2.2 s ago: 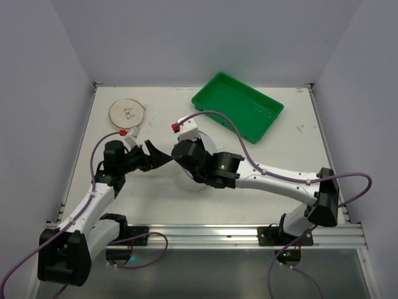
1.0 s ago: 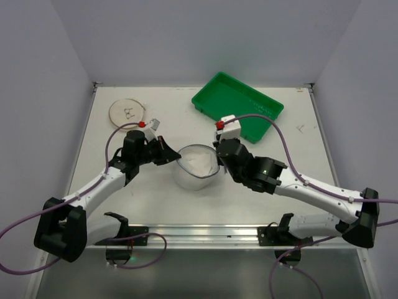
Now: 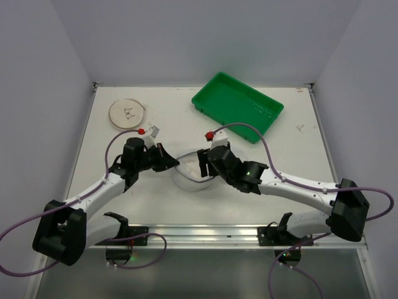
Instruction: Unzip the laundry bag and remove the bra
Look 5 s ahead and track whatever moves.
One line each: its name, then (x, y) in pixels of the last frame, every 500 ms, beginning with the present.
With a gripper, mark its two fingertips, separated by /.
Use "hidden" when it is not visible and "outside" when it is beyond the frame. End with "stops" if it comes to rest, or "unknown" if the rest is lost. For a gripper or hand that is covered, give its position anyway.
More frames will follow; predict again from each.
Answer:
white bra: (196, 169) (195, 168) (194, 167) (193, 167) (192, 164) (195, 159) (201, 145) (215, 116) (232, 86) (233, 91) (228, 104)
robot's left gripper: (179, 162)/(179, 162) (178, 162)/(178, 162) (179, 161)/(179, 161) (178, 161)/(178, 161) (178, 160)/(178, 160) (178, 157)/(178, 157) (178, 156)/(178, 156) (179, 154)/(179, 154) (179, 153)/(179, 153) (179, 154)/(179, 154) (178, 157)/(178, 157)
robot's right gripper: (200, 164)/(215, 158) (195, 165)/(210, 160) (193, 164)/(207, 158) (192, 168)/(206, 161) (197, 163)/(198, 163) (200, 148)/(200, 148) (210, 123)/(210, 123) (229, 89)/(229, 89) (247, 40)/(247, 40) (244, 53)/(245, 53) (227, 80)/(228, 80)

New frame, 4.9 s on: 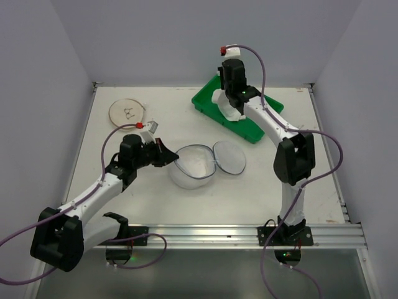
white mesh laundry bag: (206, 164) (206, 164) (206, 164) (205, 163) (205, 163) (205, 164) (202, 163) (201, 163) (197, 161) (197, 161) (201, 160)
white bra: (193, 168) (193, 168) (193, 168) (192, 168) (192, 168) (191, 168) (188, 168) (186, 168) (188, 159) (187, 149) (194, 136)
robot's right gripper: (229, 76)/(229, 76) (238, 96)/(239, 96) (241, 104)/(250, 105) (227, 103)/(237, 103) (192, 155)/(202, 150) (185, 169)/(197, 162) (185, 172)/(197, 164) (191, 166)/(191, 166) (190, 152)/(190, 152) (194, 141)/(194, 141) (200, 122)/(200, 122)

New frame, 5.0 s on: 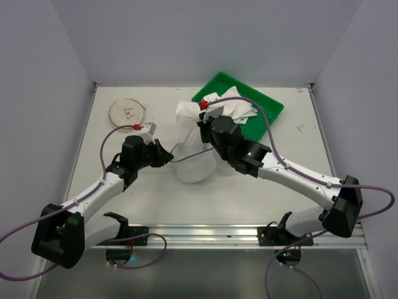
white bra: (195, 135) (213, 108) (251, 70) (240, 89) (259, 82) (262, 84) (251, 108) (248, 115) stops
robot's right gripper: (201, 120)/(201, 120) (224, 71)/(224, 71) (254, 41)/(254, 41) (245, 58)/(245, 58) (266, 48)/(266, 48) (269, 55)/(269, 55) (248, 92)/(248, 92) (244, 110)/(246, 110) (239, 105)/(248, 106) (233, 110)/(242, 109) (236, 120)/(242, 119)

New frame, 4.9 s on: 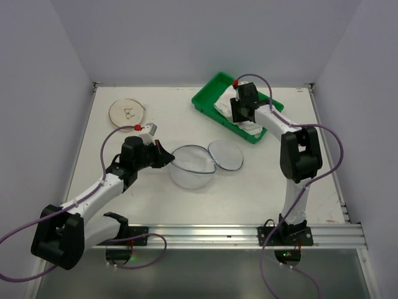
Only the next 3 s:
robot's left gripper: (174, 157)/(174, 157) (174, 157)/(174, 157) (173, 157)/(175, 157) (162, 153)/(178, 152) (161, 141)/(177, 144) (162, 144)/(177, 150) unknown
robot's right gripper: (235, 119)/(242, 118) (242, 118)/(245, 118) (242, 112)/(250, 112) (217, 120)/(238, 118) (223, 147)/(244, 144) (228, 148)/(249, 147) unknown

